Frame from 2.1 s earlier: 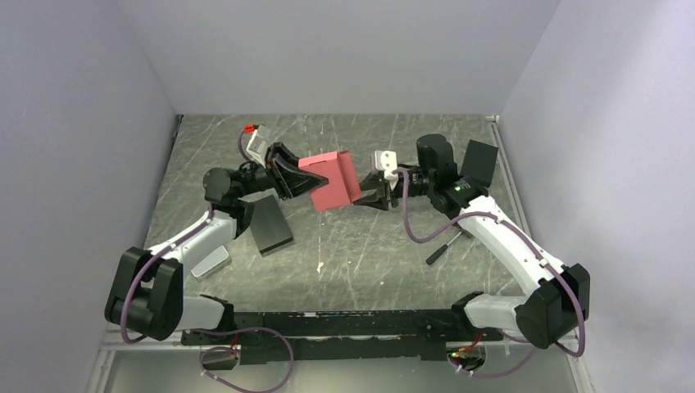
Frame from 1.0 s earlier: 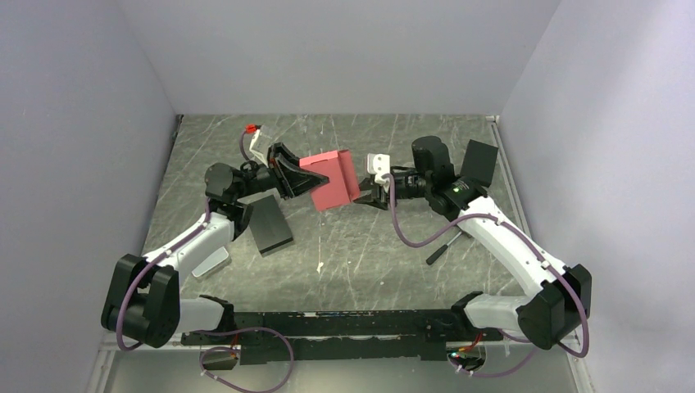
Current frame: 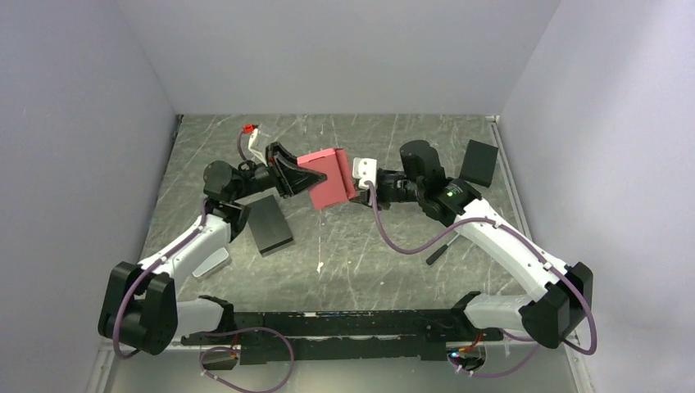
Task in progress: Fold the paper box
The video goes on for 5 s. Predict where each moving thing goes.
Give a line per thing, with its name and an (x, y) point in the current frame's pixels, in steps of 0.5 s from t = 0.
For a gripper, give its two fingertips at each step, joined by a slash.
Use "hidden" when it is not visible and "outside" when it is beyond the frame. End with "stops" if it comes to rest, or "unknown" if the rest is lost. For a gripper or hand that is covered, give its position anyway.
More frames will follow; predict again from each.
red paper box: (328, 178) (325, 178) (321, 175) (320, 175) (322, 181) (325, 194) stops
robot's left gripper: (324, 170)/(325, 174) (322, 170)/(324, 174) (317, 167)/(319, 171) (315, 168)/(317, 171) (318, 175)/(320, 179) (322, 187)/(322, 191) stops
robot's right gripper: (349, 200)/(350, 190) (346, 201)/(348, 191) (338, 205)/(343, 188) (341, 202)/(347, 178) (351, 191)/(357, 164) (365, 183)/(359, 154) (358, 185)/(352, 163) (358, 185)/(351, 167) (356, 183)/(348, 164) (352, 185)/(344, 166) (351, 185)/(343, 168)

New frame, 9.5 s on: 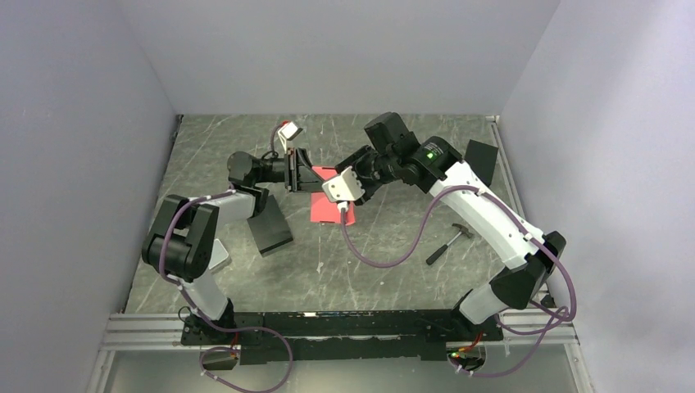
red paper box: (332, 195) (331, 196) (330, 196) (328, 194) (325, 183) (325, 180) stops
robot's left gripper: (334, 187)/(333, 187) (335, 189)/(334, 189) (334, 189)/(333, 189) (333, 185)/(331, 185) (326, 174)/(325, 175) (325, 169)/(324, 169) stops
robot's right gripper: (353, 182)/(345, 166) (350, 185)/(339, 165) (350, 185)/(339, 157) (351, 188)/(342, 158) (369, 181)/(367, 147) (357, 198)/(358, 173) (347, 188)/(351, 172) (344, 187)/(348, 174) stops

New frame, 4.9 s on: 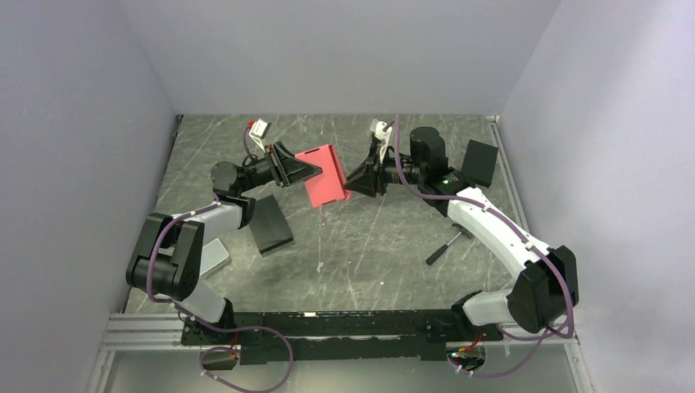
robot's right gripper: (345, 185)/(347, 178) (345, 184)/(348, 178) (346, 184)/(349, 178) (347, 189)/(353, 174) (360, 200)/(365, 168) (352, 202)/(354, 175) (348, 200)/(350, 180) (348, 198)/(349, 183) (347, 197)/(349, 185) (347, 197)/(348, 185) (346, 203)/(348, 186)

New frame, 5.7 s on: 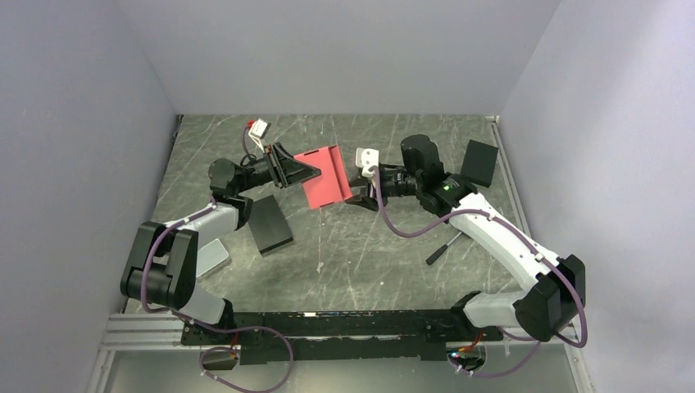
robot's right gripper: (345, 201)/(347, 186) (344, 206)/(346, 187) (339, 206)/(343, 184) (330, 186)/(337, 165) (324, 181)/(333, 159) (324, 184)/(333, 159) (331, 177)/(338, 154) (350, 144)/(350, 143) (332, 151)/(332, 151) (326, 151)/(328, 150) (355, 159)/(357, 157)

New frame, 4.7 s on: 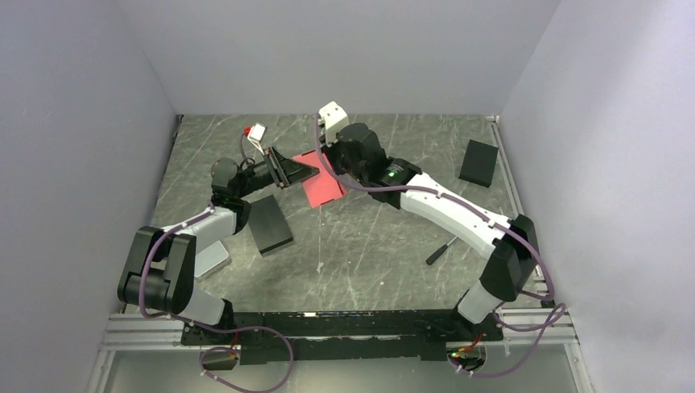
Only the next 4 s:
red paper box: (320, 178) (314, 177) stops
robot's right gripper: (328, 151)/(330, 150) (348, 178)/(350, 177) (326, 195)/(328, 194) (361, 161)/(363, 160) (322, 148)/(324, 147) (343, 156)/(345, 155) (323, 178)/(326, 176) (319, 160)/(322, 158) (379, 162)/(390, 156)

